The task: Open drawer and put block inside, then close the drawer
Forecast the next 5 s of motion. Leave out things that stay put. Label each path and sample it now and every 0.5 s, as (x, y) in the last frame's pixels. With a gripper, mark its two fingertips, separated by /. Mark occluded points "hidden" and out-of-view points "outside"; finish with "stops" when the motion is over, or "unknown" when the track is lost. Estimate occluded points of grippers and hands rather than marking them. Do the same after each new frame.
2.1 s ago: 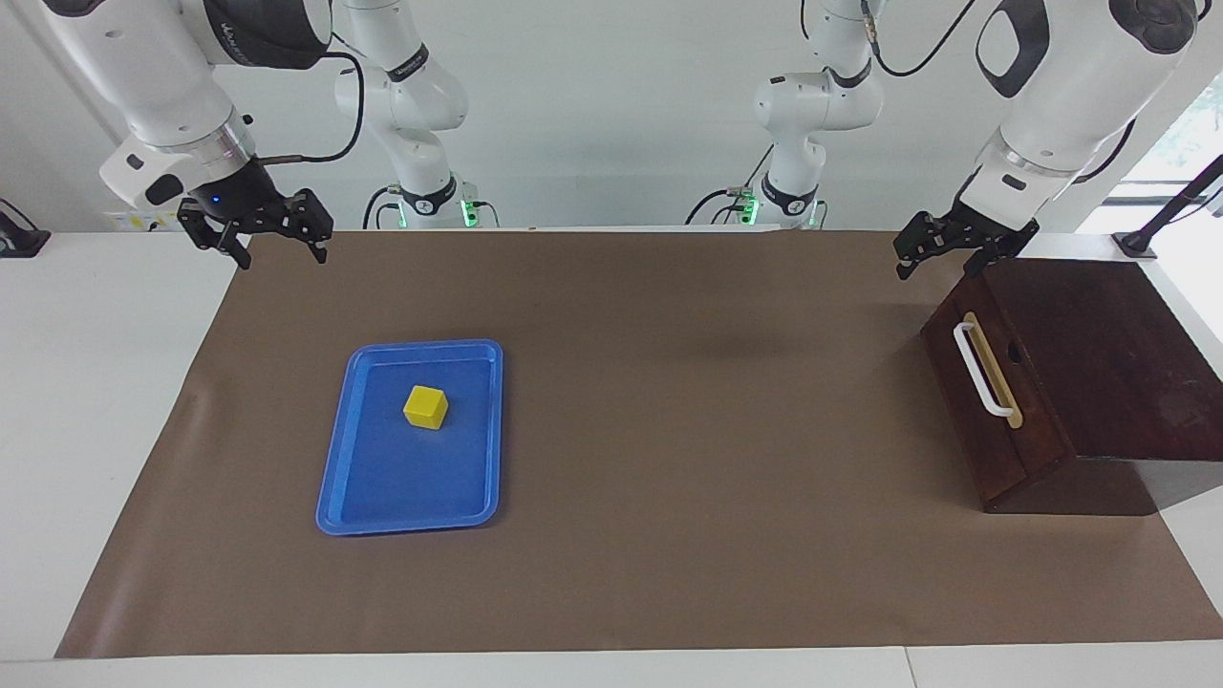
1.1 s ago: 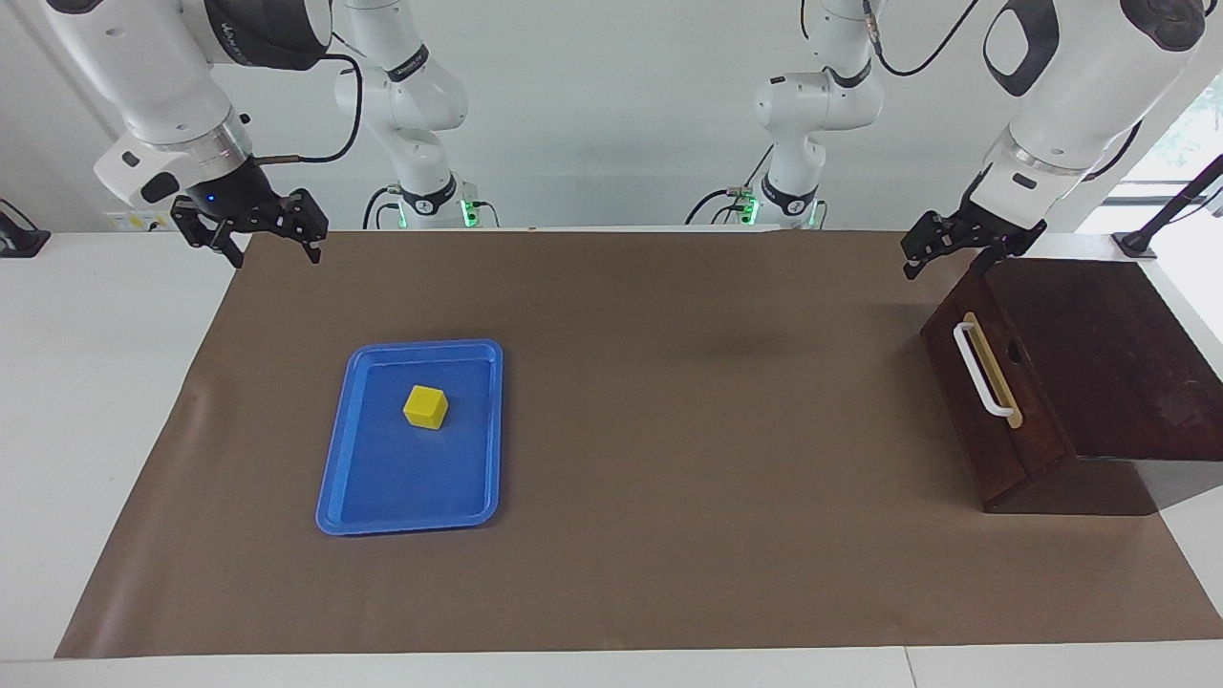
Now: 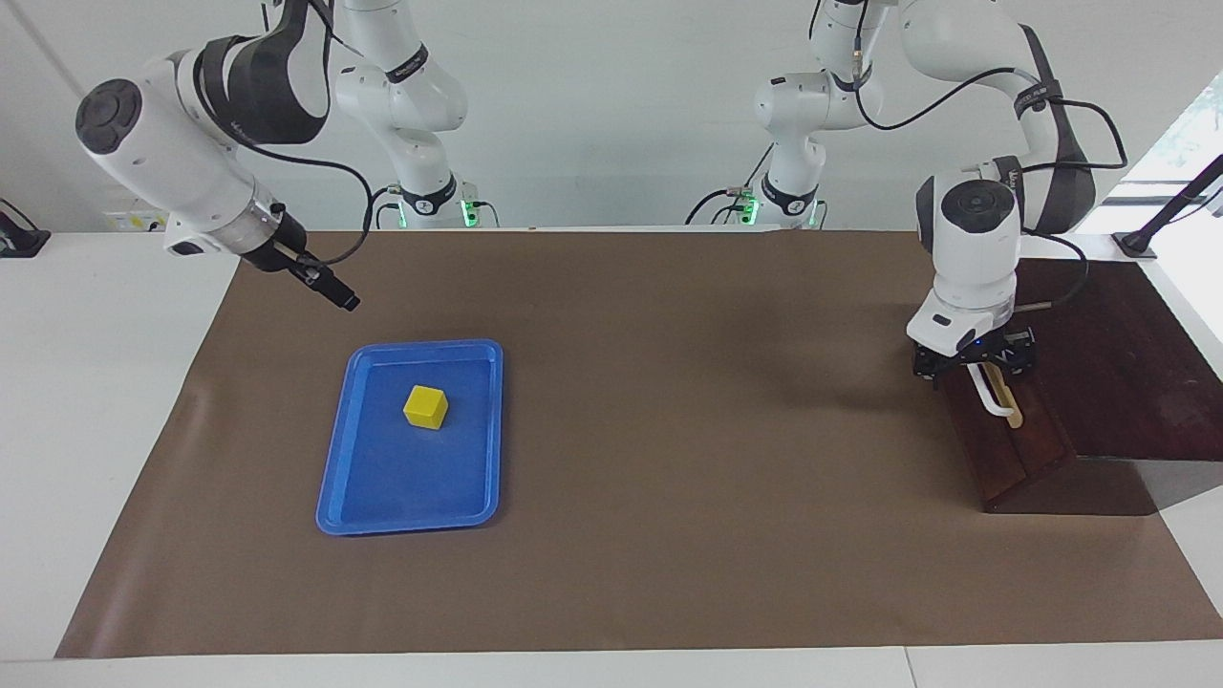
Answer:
yellow block: (426, 407) (426, 407) (426, 407) (426, 407) (426, 407) (426, 407) (426, 407) (427, 406) (430, 402) (434, 400) (465, 379)
wooden drawer with white handle: (1057, 375) (1041, 375) (1005, 375) (971, 375) stops
robot's left gripper: (941, 383)/(1007, 378) (916, 394)/(978, 389) (863, 401)/(922, 395) (837, 396)/(895, 392) (842, 379)/(902, 369) (806, 343)/(854, 316) (771, 336)/(792, 292) (757, 342)/(758, 294) (762, 348)/(758, 300) stops
robot's right gripper: (317, 276)/(354, 306) (360, 323)/(370, 366) (386, 345)/(389, 391) (394, 364)/(393, 411) (404, 381)/(399, 427) (416, 378)/(412, 424) (421, 381)/(418, 425) (420, 381)/(417, 424) (424, 391)/(423, 417) (420, 394)/(418, 420) (447, 372)/(448, 399)

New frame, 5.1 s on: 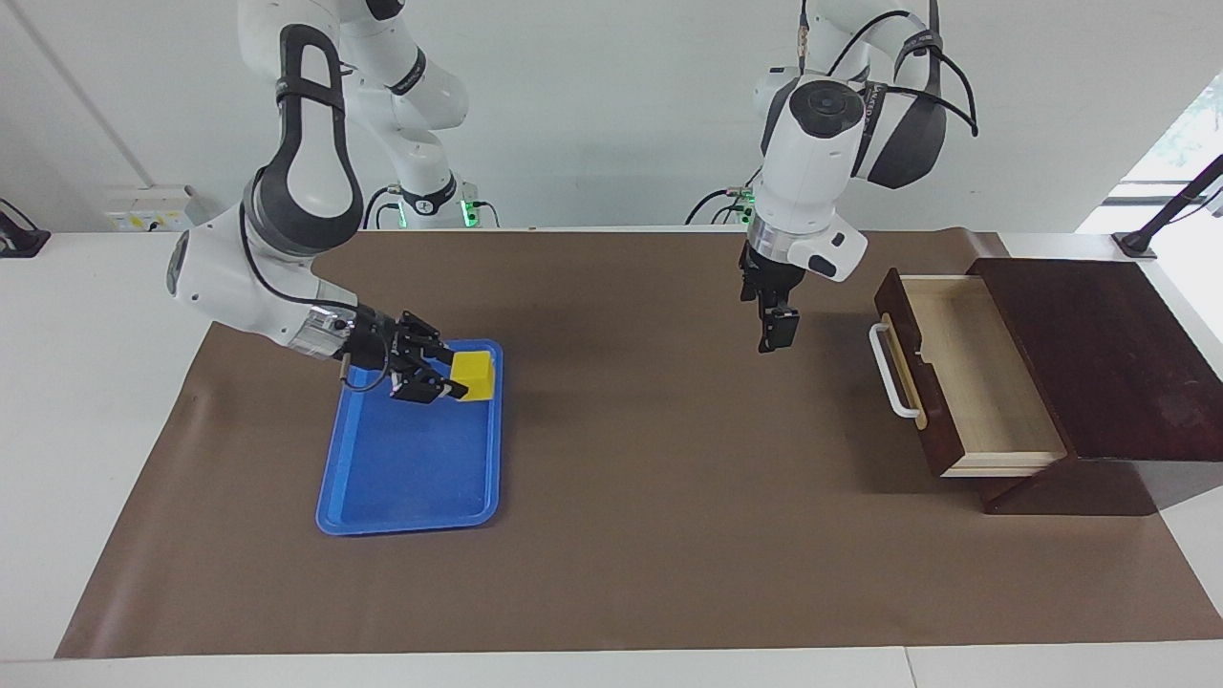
yellow block: (472, 375) (567, 355) (614, 340) (645, 331) (646, 331) (644, 331) (644, 332) (687, 327) (821, 326) (955, 330) (949, 329)
robot's left gripper: (766, 348)/(748, 300) (752, 345)/(735, 298) (719, 343)/(701, 298) (681, 353)/(665, 308) (661, 350)/(648, 305) (658, 346)/(650, 319) (658, 346)/(650, 320) (700, 340)/(692, 313) (892, 316)/(880, 286) (999, 338)/(984, 309) (964, 341)/(954, 314)
robot's right gripper: (464, 365)/(466, 392) (573, 342)/(578, 370) (613, 326)/(621, 354) (631, 320)/(638, 348) (630, 320)/(638, 348) (630, 320)/(638, 348) (627, 316)/(636, 352) (618, 312)/(628, 360) (571, 319)/(577, 370) (478, 317)/(493, 363) (378, 298)/(418, 324)

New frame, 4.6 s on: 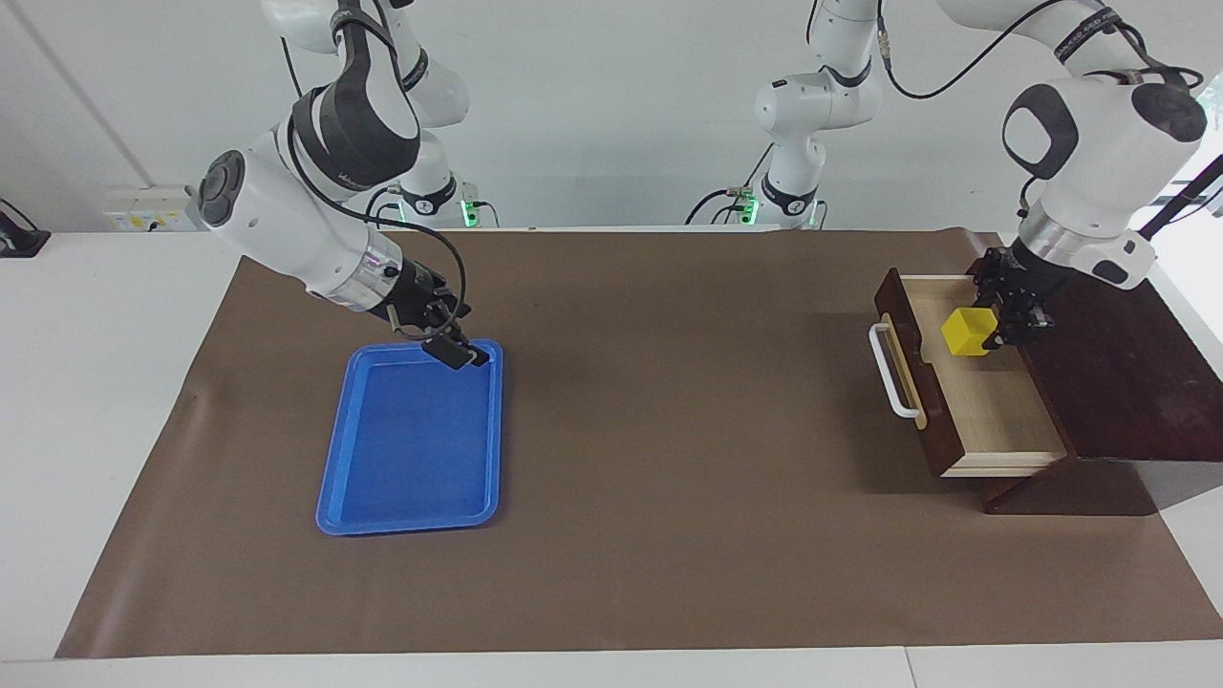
yellow block: (969, 331) (946, 329) (944, 332) (944, 333) hidden hidden hidden hidden hidden hidden hidden
wooden drawer with white handle: (971, 375) (971, 375) (971, 375) (971, 375) (995, 375) (1024, 375) (1057, 375) stops
robot's left gripper: (992, 342)/(979, 313) (964, 340)/(953, 313) (976, 343)/(958, 300) (894, 359)/(882, 311) (927, 377)/(909, 330) (981, 375)/(960, 329) (1014, 370)/(992, 325) (950, 347)/(947, 300) (921, 288)/(960, 255) (899, 290)/(955, 273) (895, 265)/(957, 257)
robot's right gripper: (470, 316)/(486, 360) (369, 295)/(411, 319) (279, 254)/(346, 254) (233, 243)/(307, 237) (237, 249)/(308, 244) (245, 251)/(314, 248) (247, 257)/(315, 254) (244, 270)/(313, 267) stops

